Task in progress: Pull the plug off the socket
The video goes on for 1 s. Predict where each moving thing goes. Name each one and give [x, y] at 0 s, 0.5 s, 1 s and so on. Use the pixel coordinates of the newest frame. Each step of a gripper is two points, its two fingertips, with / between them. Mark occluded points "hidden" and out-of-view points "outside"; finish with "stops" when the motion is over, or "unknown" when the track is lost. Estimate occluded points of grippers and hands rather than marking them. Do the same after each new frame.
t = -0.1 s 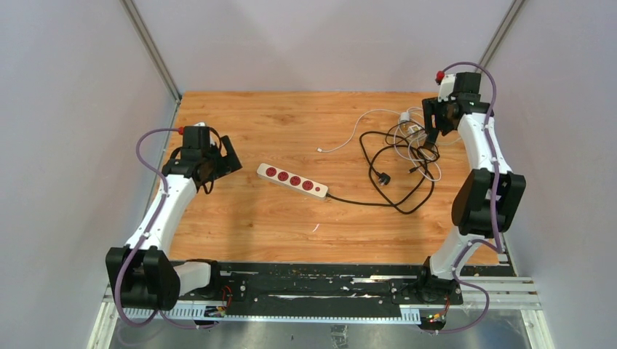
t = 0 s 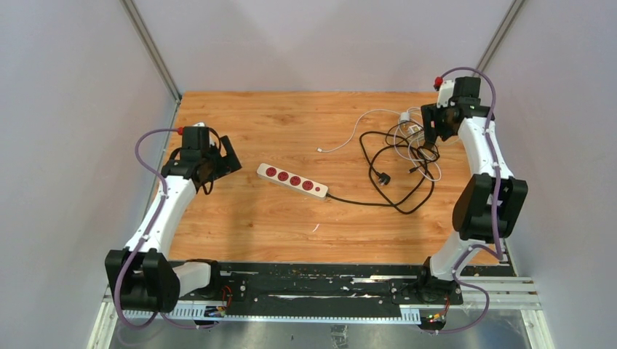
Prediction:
robot's left gripper: [213, 175]/[238, 163] [210, 176]/[235, 164] [200, 179]/[227, 166]
robot's right gripper: [426, 136]/[449, 132] [440, 163]/[472, 167] [465, 157]/[495, 177]

